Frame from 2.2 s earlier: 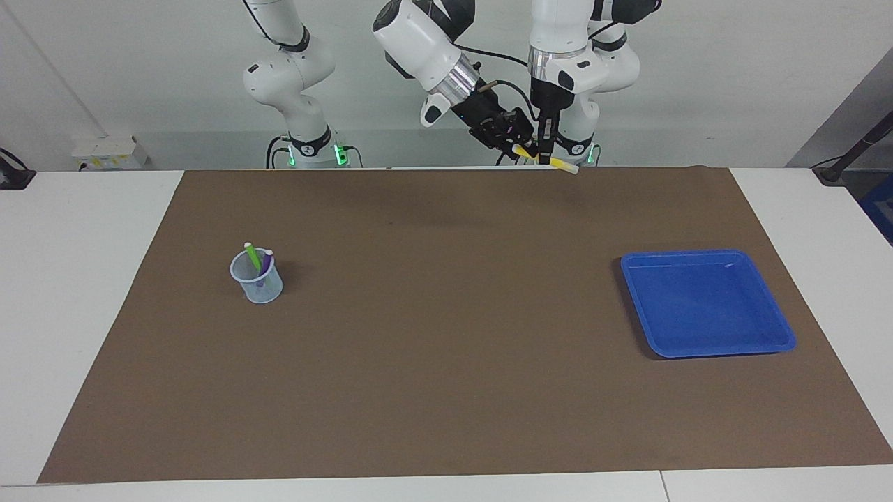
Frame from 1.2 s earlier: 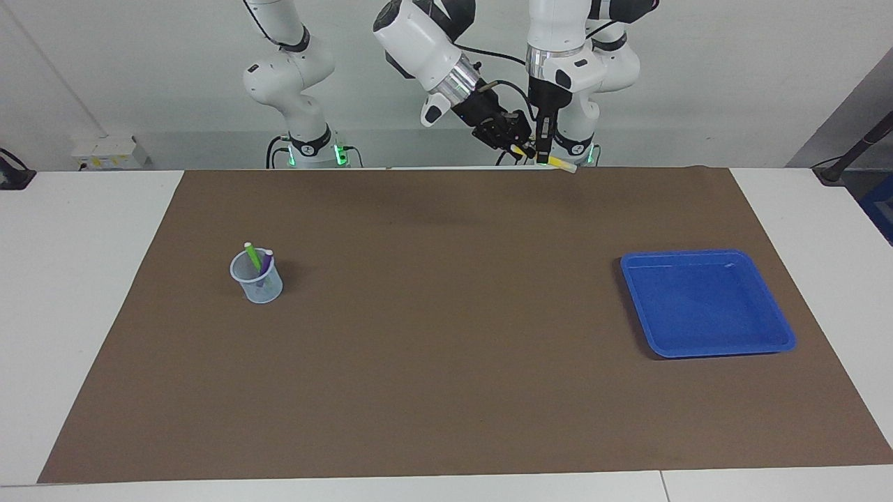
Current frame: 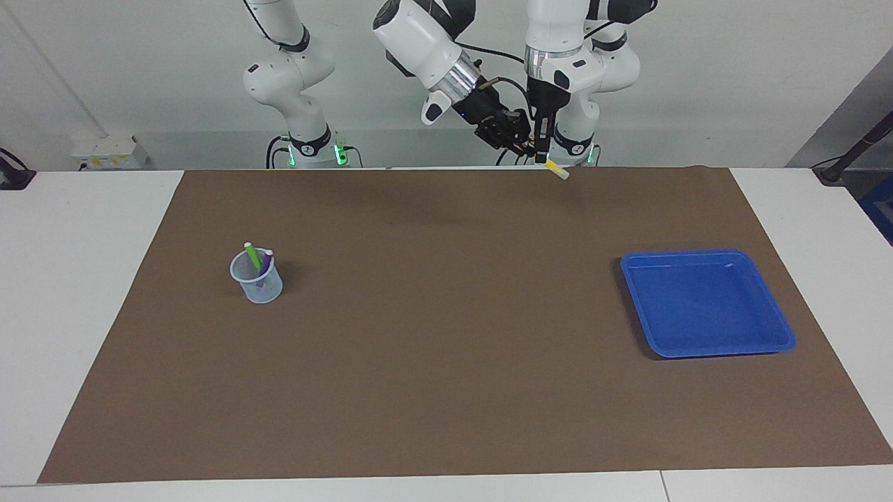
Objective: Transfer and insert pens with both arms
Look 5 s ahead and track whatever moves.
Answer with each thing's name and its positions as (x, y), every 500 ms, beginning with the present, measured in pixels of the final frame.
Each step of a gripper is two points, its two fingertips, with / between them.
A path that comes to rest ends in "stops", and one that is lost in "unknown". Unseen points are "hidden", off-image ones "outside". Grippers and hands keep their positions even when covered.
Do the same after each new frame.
yellow pen: (544, 159) (541, 163) (536, 164) (481, 179) (416, 200) (367, 214) (285, 230) (239, 245) (244, 254) (249, 265) (255, 284)
robot's left gripper: (541, 162)/(542, 157) (541, 163)/(542, 154) (540, 167)/(544, 143) (539, 167)/(545, 140) (549, 168)/(558, 141) (585, 173)/(597, 147) (616, 179)/(632, 153) (632, 181)/(656, 158) (645, 177)/(676, 160) (665, 174)/(703, 162) (673, 172)/(713, 162)
robot's right gripper: (527, 155)/(534, 154) (526, 157)/(533, 156) (523, 158)/(531, 157) (477, 178)/(486, 177) (412, 200)/(421, 198) (331, 223)/(341, 220) (261, 226)/(272, 221) (231, 244)/(241, 238) (234, 252)/(244, 247) (236, 261)/(252, 253) (217, 246)/(261, 228)

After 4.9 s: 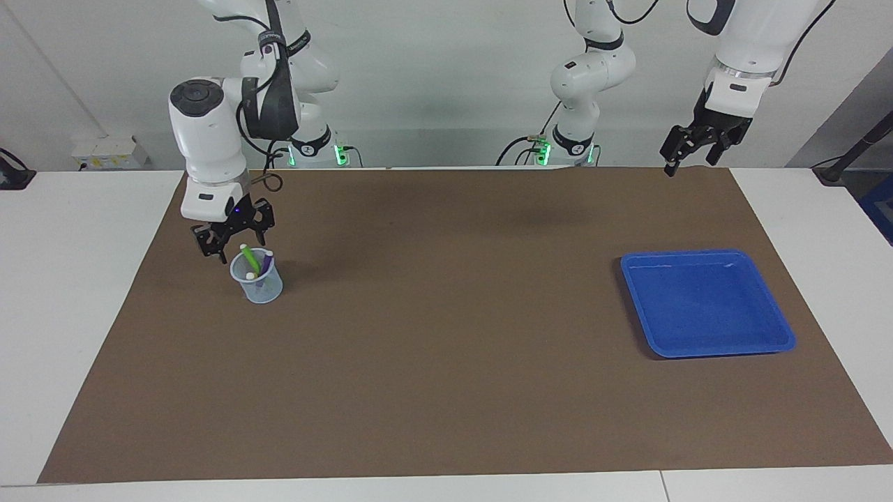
robot's left gripper: (672, 172)/(711, 162) (680, 171)/(720, 161) (690, 171)/(731, 162) (700, 183)/(740, 175) (687, 174)/(730, 168) (688, 168)/(732, 164) (703, 168)/(748, 165) (705, 170)/(751, 167) (699, 181)/(745, 178) stops
robot's right gripper: (221, 256)/(261, 238) (205, 213)/(255, 198) (200, 180)/(251, 170) (202, 186)/(253, 176) (205, 190)/(256, 181) stops

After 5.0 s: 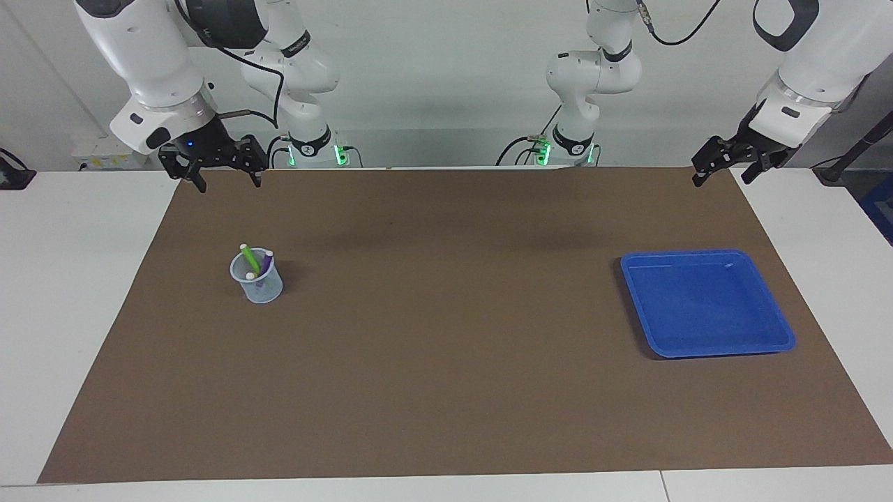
robot's left gripper: (700, 182)/(745, 179) (700, 182)/(745, 179) (700, 182)/(745, 179) (700, 182)/(745, 179) (700, 182)/(745, 179) (700, 182)/(745, 179) (692, 184)/(738, 182) (687, 191)/(732, 189) stops
robot's right gripper: (205, 189)/(256, 184) (206, 189)/(257, 184) (206, 190)/(257, 185) (207, 190)/(258, 184) (218, 196)/(268, 189) (226, 196)/(276, 188) stops

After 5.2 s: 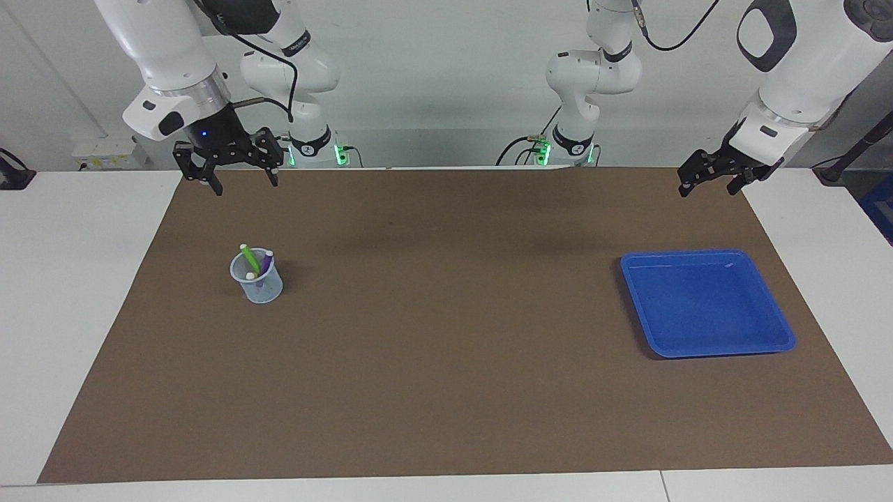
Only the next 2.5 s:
robot's right gripper: (221, 191)/(273, 183) (197, 192)/(249, 187) (204, 195)/(256, 191) (226, 198)/(277, 193) (232, 204)/(282, 199) (233, 204)/(283, 199)

